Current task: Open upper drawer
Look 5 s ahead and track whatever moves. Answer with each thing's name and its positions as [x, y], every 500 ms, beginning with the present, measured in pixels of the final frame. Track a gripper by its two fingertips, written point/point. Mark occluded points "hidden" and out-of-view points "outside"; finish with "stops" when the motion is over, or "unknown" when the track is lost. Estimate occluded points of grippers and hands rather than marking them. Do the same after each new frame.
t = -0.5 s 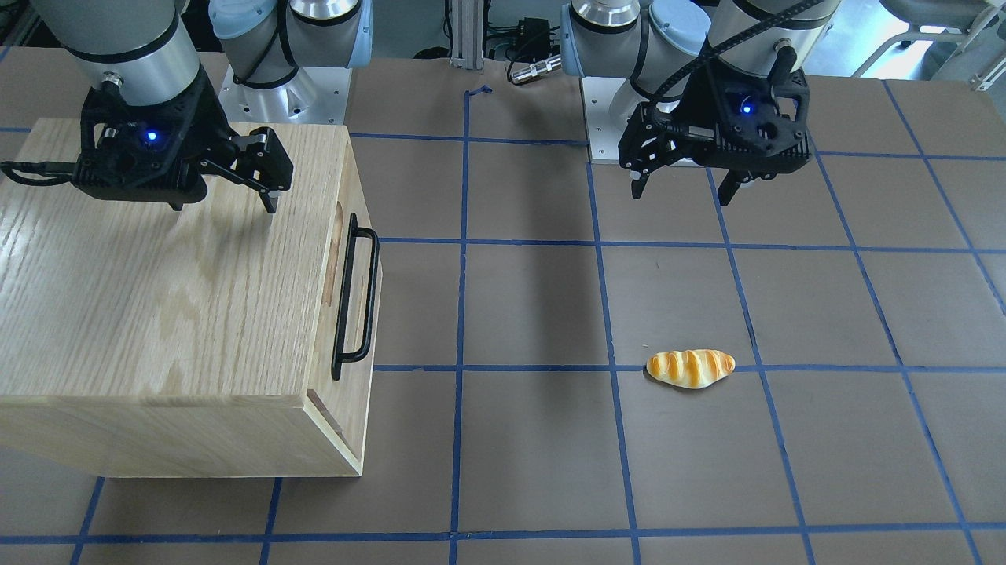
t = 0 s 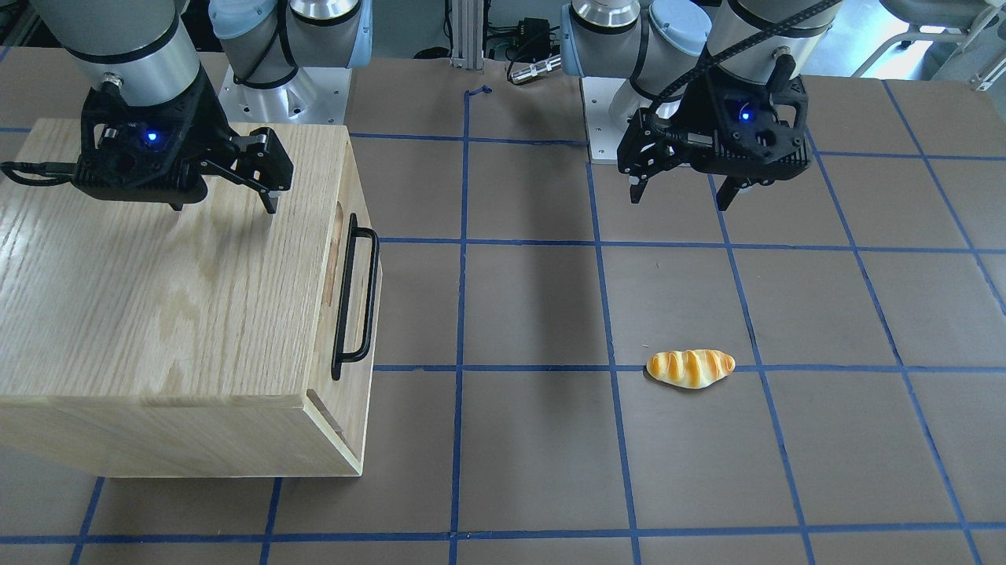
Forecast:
upper wooden drawer with black handle: [236, 290] [236, 290] [236, 290] [236, 290] [236, 290] [236, 290] [236, 290] [238, 290] [249, 290] [259, 290] [277, 290]
robot's left gripper: [715, 205]/[637, 199] [715, 205]/[636, 198] [712, 205]/[634, 199] [613, 267]/[542, 256] [494, 302]/[422, 285] [448, 316]/[377, 299] [437, 325]/[368, 310] [431, 325]/[363, 309] [436, 326]/[369, 309] [452, 326]/[384, 308] [470, 322]/[403, 304]

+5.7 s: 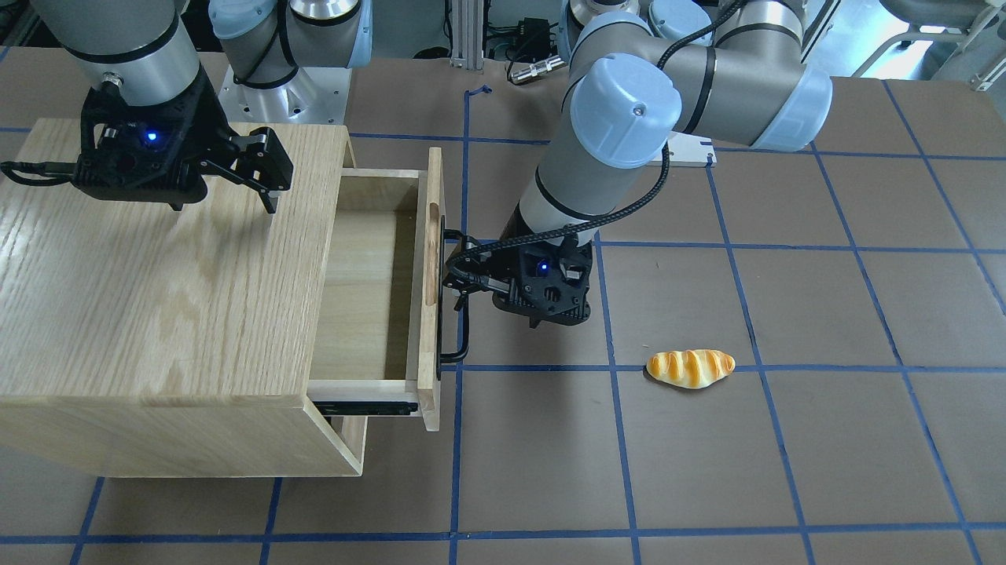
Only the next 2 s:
upper wooden drawer with black handle: [332, 290] [363, 290] [384, 290] stops
robot's left gripper: [530, 321]/[462, 306] [560, 321]/[493, 308] [584, 323]/[517, 312] [614, 321]/[548, 314] [700, 282]/[630, 275]

